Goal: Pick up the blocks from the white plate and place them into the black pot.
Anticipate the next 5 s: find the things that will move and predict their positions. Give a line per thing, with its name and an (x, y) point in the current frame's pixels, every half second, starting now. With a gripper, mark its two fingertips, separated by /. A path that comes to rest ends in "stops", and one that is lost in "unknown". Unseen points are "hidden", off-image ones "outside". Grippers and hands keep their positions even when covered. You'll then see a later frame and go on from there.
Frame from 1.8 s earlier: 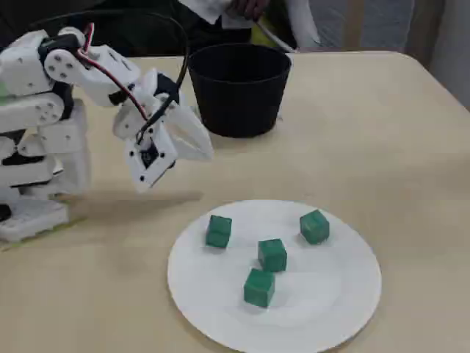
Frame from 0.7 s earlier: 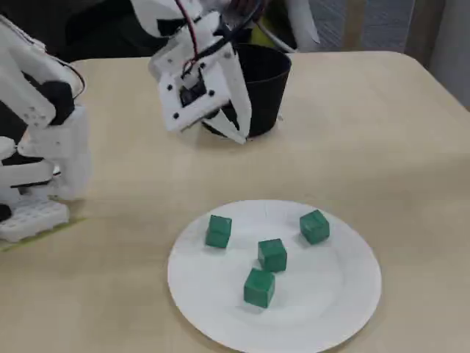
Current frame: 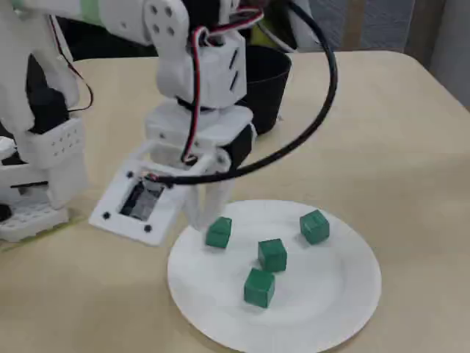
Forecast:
green cube: (259, 288) (259, 288) (259, 288) (261, 289) (264, 290) (276, 279) (266, 123) (256, 35) (251, 44) hidden hidden
gripper: (203, 229)/(203, 229) (224, 254)/(280, 272) (225, 271)/(292, 296) (236, 281)/(296, 303) (244, 287)/(278, 300) (271, 278)/(290, 283) (312, 68)/(327, 58) (243, 48)/(251, 38) (249, 61)/(269, 37) (270, 74)/(270, 74) (245, 197)/(245, 197)

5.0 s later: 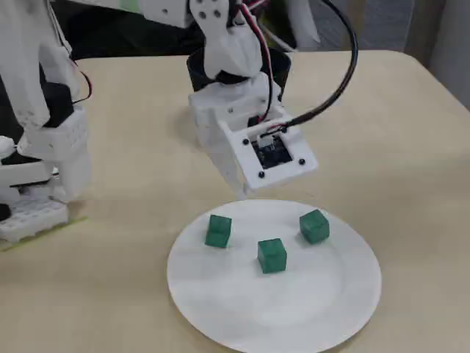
green cube: (272, 256) (272, 256) hidden hidden (272, 256) hidden (303, 25) (263, 37) hidden hidden hidden
gripper: (245, 197)/(245, 197) (262, 236)/(270, 234) (252, 255)/(303, 248) (244, 259)/(295, 255) (250, 267)/(267, 267) (309, 194)/(329, 189) (295, 36)/(306, 25) (246, 48)/(254, 38) (243, 61)/(261, 36) (271, 98)/(271, 98) (278, 185)/(278, 185)

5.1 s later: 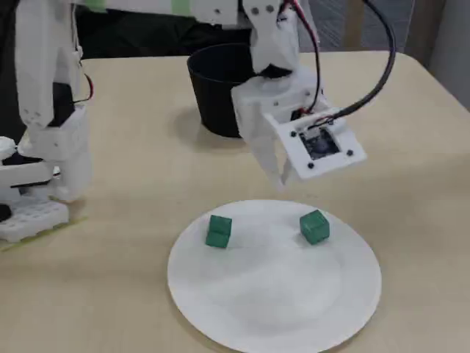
green cube: (314, 227) (314, 227) (314, 227) (314, 227) (314, 227) hidden hidden (356, 67) (260, 38) hidden hidden
gripper: (283, 187)/(283, 187) (273, 203)/(305, 198) (277, 215)/(313, 209) (284, 224)/(328, 217) (293, 233)/(342, 226) (308, 241)/(326, 238) (335, 224)/(352, 219) (365, 114)/(381, 104) (244, 42)/(254, 33) (237, 58)/(259, 35) (266, 104)/(266, 104)

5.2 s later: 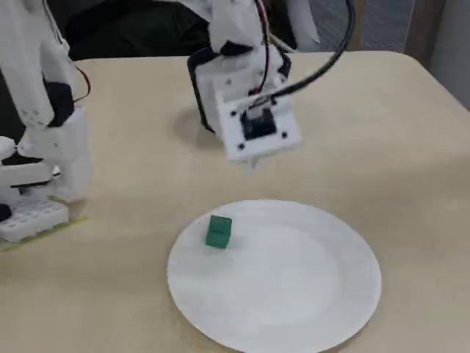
green cube: (219, 232) (219, 232) (219, 232) (220, 230) (225, 226) (228, 229) hidden hidden hidden (224, 221) hidden
gripper: (256, 167)/(256, 167) (200, 187)/(200, 187) (193, 195)/(193, 195) (204, 226)/(228, 227) (211, 215)/(254, 214) (215, 228)/(262, 227) (219, 238)/(230, 238) (222, 243)/(235, 243) (215, 223)/(269, 222) (202, 203)/(264, 196) (202, 206)/(266, 199)

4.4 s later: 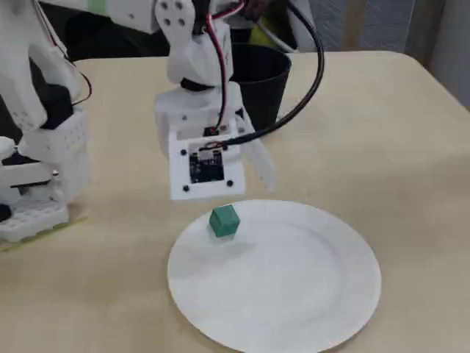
green cube: (224, 221) hidden hidden hidden hidden hidden hidden (318, 87) hidden hidden hidden
gripper: (204, 203)/(266, 196) (204, 205)/(266, 197) (198, 222)/(264, 219) (198, 222)/(263, 218) (201, 220)/(261, 213) (204, 230)/(241, 227) (209, 232)/(226, 231) (283, 186)/(301, 181) (263, 15)/(273, 3) (241, 51)/(249, 40) (246, 59)/(265, 31)

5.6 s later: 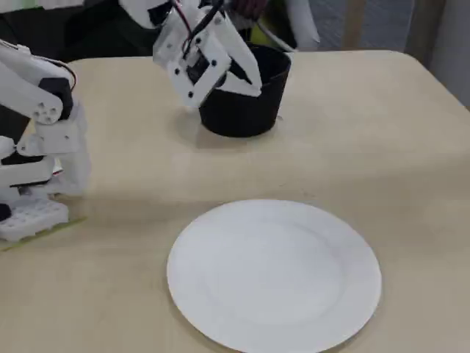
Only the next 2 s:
gripper: (257, 96)/(257, 96) (220, 146)/(220, 146) (212, 170)/(212, 170) stops

